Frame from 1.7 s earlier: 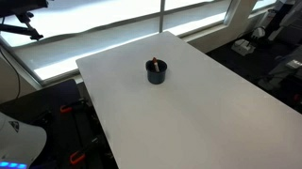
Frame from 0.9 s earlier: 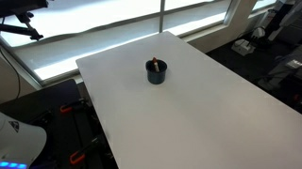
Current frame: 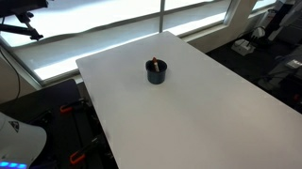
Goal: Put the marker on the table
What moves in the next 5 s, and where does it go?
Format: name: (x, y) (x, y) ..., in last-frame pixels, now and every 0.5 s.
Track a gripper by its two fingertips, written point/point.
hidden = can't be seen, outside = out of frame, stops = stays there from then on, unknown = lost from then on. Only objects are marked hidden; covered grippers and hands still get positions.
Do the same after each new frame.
gripper: (45, 7)/(51, 0) (46, 8)/(51, 1) (76, 16)/(75, 6) (90, 16)/(87, 6) (95, 18)/(91, 8) (127, 20)/(123, 10) (129, 20)/(124, 10) (129, 20)/(124, 10) (130, 24)/(125, 14) (120, 27)/(115, 17) (128, 30)/(123, 20)

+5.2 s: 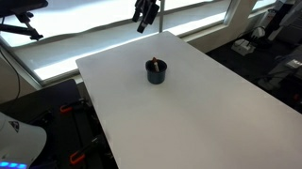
gripper: (139, 32)/(134, 22) (150, 39)/(144, 29) (151, 39)/(145, 29) (160, 41)/(153, 32) (155, 49)/(147, 40) (155, 50)/(147, 41) (153, 59)/(145, 49) (151, 66)/(143, 57) (151, 67)/(143, 58) (156, 68)/(148, 60) (158, 68)/(149, 60)

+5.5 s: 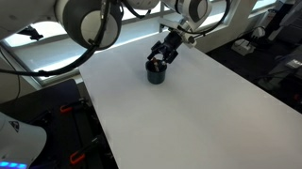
gripper: (158, 68)/(149, 60) (156, 66)/(147, 59) (159, 68)/(150, 61) (159, 68)/(149, 61) (161, 67)/(149, 62) (162, 58)/(147, 57) (164, 57)/(148, 56) (173, 54)/(156, 56) (173, 49)/(159, 55) (173, 50)/(159, 56) (167, 47)/(153, 53)

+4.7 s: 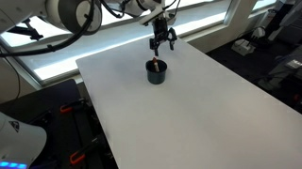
gripper: (172, 50)/(157, 56) (162, 43)/(148, 49) (159, 52)/(144, 55) (163, 59)/(148, 61) (163, 61)/(149, 62) (157, 64)/(152, 65) (160, 64)/(152, 65) (168, 62)/(152, 65) (169, 62)/(153, 64) (165, 65)/(159, 66) (163, 65)/(162, 65)

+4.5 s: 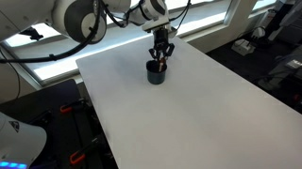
marker with red cap: (160, 68) (160, 68) (160, 67) (160, 67) (161, 67) (162, 68) (163, 68) (162, 68) (163, 69) (164, 70) (167, 70)
dark teal mug: (156, 72) (159, 71) (159, 71) (159, 71) (159, 71) (159, 71) (159, 71) (159, 71) (160, 72) (162, 73) (166, 76)
gripper: (165, 65)/(159, 66) (163, 65)/(162, 65) (168, 63)/(161, 64) (174, 57)/(159, 62) (176, 57)/(160, 62) (176, 60)/(165, 63) (176, 60)/(165, 63) (178, 62)/(162, 65) (174, 64)/(162, 66) (171, 66)/(164, 67) (168, 66)/(165, 66)

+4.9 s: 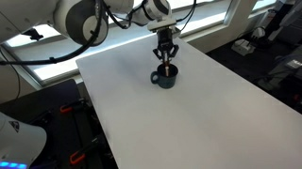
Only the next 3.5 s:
marker with red cap: (167, 71) (167, 68) (168, 59) (169, 46) (164, 45) (161, 53) (163, 60) (164, 62)
gripper: (168, 66)/(165, 66) (168, 66)/(165, 66) (168, 49)/(165, 50) (170, 38)/(167, 39) (161, 34)/(158, 35) (162, 47)/(159, 48) (166, 55)/(159, 57) (165, 55)/(159, 57)

